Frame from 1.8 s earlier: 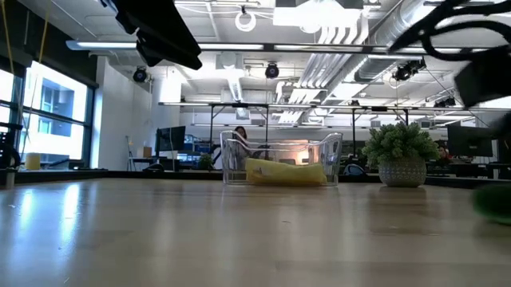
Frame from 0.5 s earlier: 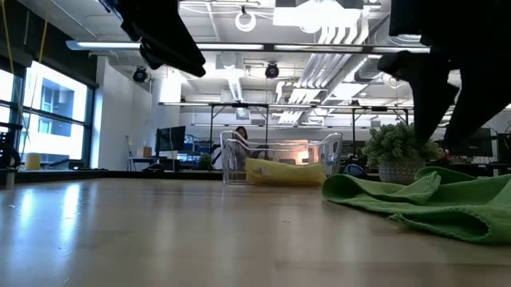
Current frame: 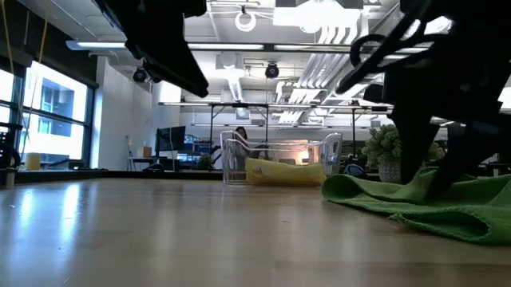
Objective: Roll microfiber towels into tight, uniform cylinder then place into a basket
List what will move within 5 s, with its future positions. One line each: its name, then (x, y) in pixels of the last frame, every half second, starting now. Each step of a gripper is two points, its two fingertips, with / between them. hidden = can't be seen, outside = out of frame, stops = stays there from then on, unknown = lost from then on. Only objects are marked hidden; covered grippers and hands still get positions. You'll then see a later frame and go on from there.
green microfiber towel: (438, 204) (435, 205) (399, 188) (391, 187) (388, 187) (386, 187) (385, 187) (384, 187) (379, 188) (370, 188) (368, 187)
left gripper: (208, 84)/(205, 96) (218, 81)/(215, 85) (232, 83)/(228, 87) (262, 99)/(261, 121) (273, 88)/(270, 98) (269, 94)/(265, 104) (266, 101)/(260, 110) (260, 104)/(256, 111) (258, 106)/(254, 113) (253, 113)/(249, 119) (259, 109)/(255, 116)
right gripper: (405, 183)/(429, 199) (410, 189)/(416, 192) (324, 134)/(329, 140) (282, 115)/(287, 120) (283, 123)/(287, 128) (275, 116)/(280, 122) (267, 109)/(272, 115) (337, 150)/(343, 154) (380, 169)/(389, 170) (386, 167)/(396, 170) (377, 169)/(386, 172)

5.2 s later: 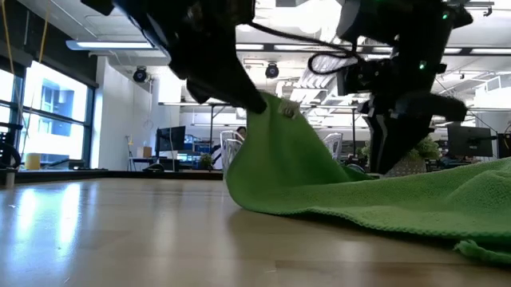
left gripper: (265, 105)/(261, 112) (265, 103)/(260, 110) (258, 108)/(253, 115) (254, 113)/(249, 119) (252, 115)/(247, 122) (250, 118)/(245, 125) (250, 109)/(245, 115) (249, 96)/(245, 102) (249, 83)/(245, 89) (248, 87)/(243, 92) (246, 93)/(241, 99)
right gripper: (373, 171)/(382, 174) (361, 155)/(369, 157) (370, 146)/(378, 149) (382, 156)/(390, 158) (382, 168)/(390, 171) (382, 181)/(390, 184) (381, 180)/(388, 183) (380, 175)/(386, 178) (379, 170)/(384, 174) (378, 175)/(383, 178) (375, 180)/(381, 184)

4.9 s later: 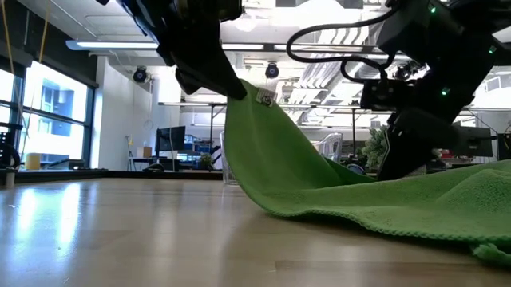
green microfiber towel: (361, 182) (361, 182) (367, 169) (304, 138) (258, 101) (251, 98) (244, 92) (245, 80) (245, 72) (242, 83) (249, 80)
left gripper: (246, 93)/(241, 99) (246, 93)/(241, 99) (245, 61)/(241, 65) (221, 7)/(217, 13) outside outside outside outside outside outside outside
right gripper: (376, 180)/(382, 183) (370, 181)/(376, 184) (378, 170)/(384, 173) (349, 65)/(354, 70) (330, 6)/(335, 10) outside outside outside outside outside outside

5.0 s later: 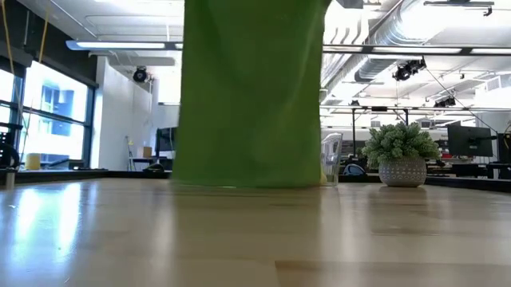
green microfiber towel: (249, 80) (257, 100) (252, 116) (246, 142) (236, 168) (248, 181) (246, 183) (244, 185) (245, 187) stops
left gripper: outside (141, 26)/(137, 30) outside outside (130, 101)/(123, 108) (157, 140)/(152, 144) (148, 147)/(144, 151) (152, 151)/(147, 155) (154, 159)/(149, 164) (157, 167)/(152, 172) (155, 167)/(150, 172)
right gripper: outside (377, 14)/(381, 19) (425, 46)/(430, 54) (407, 84)/(416, 93) (350, 129)/(356, 136) (334, 149)/(339, 154) (332, 167)/(337, 171) (317, 158)/(322, 163) (323, 156)/(329, 160) (330, 154)/(335, 158) (338, 179)/(344, 182)

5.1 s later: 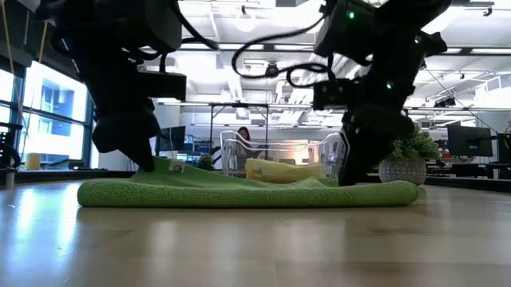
green microfiber towel: (246, 190) (246, 193) (246, 193) (242, 194) (235, 195) (234, 197) (240, 200) (295, 201) stops
left gripper: (154, 167)/(149, 171) (147, 169)/(142, 173) (162, 173)/(153, 179) (180, 164)/(171, 170) (193, 141)/(187, 147) (195, 146)/(191, 152) (179, 193)/(175, 198) (196, 171)/(189, 181) (170, 160)/(155, 171) (188, 173)/(144, 196) (194, 190)/(153, 216)
right gripper: (339, 184)/(346, 187) (345, 178)/(351, 181) (348, 179)/(358, 183) (333, 173)/(345, 179) (307, 154)/(321, 162) (295, 156)/(309, 163) (303, 190)/(316, 192) (330, 180)/(340, 184) (393, 161)/(424, 164) (414, 172)/(459, 183) (407, 169)/(449, 180)

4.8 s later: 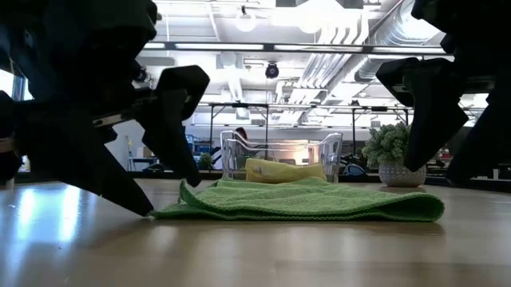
green microfiber towel: (295, 201) (298, 201) (299, 203) (297, 203) (286, 199) (271, 183) (257, 187) (251, 192) (248, 193) (246, 193) (244, 194)
left gripper: (196, 185)/(149, 214) (192, 198)/(158, 218) (168, 206)/(157, 218) (166, 206)/(157, 219) (165, 198)/(155, 210) (181, 142)/(174, 153) (173, 162)/(167, 170) (171, 176)/(165, 182) (165, 174)/(158, 180) (158, 169)/(149, 175) (152, 165)/(141, 171)
right gripper: (410, 170)/(453, 182) (402, 168)/(443, 179) (407, 189)/(464, 207) (412, 205)/(460, 229) (411, 204)/(421, 216) (384, 187)/(393, 197) (356, 181)/(364, 189) (343, 182)/(351, 187) (338, 186)/(347, 191) (333, 190)/(345, 196) (328, 194)/(342, 201)

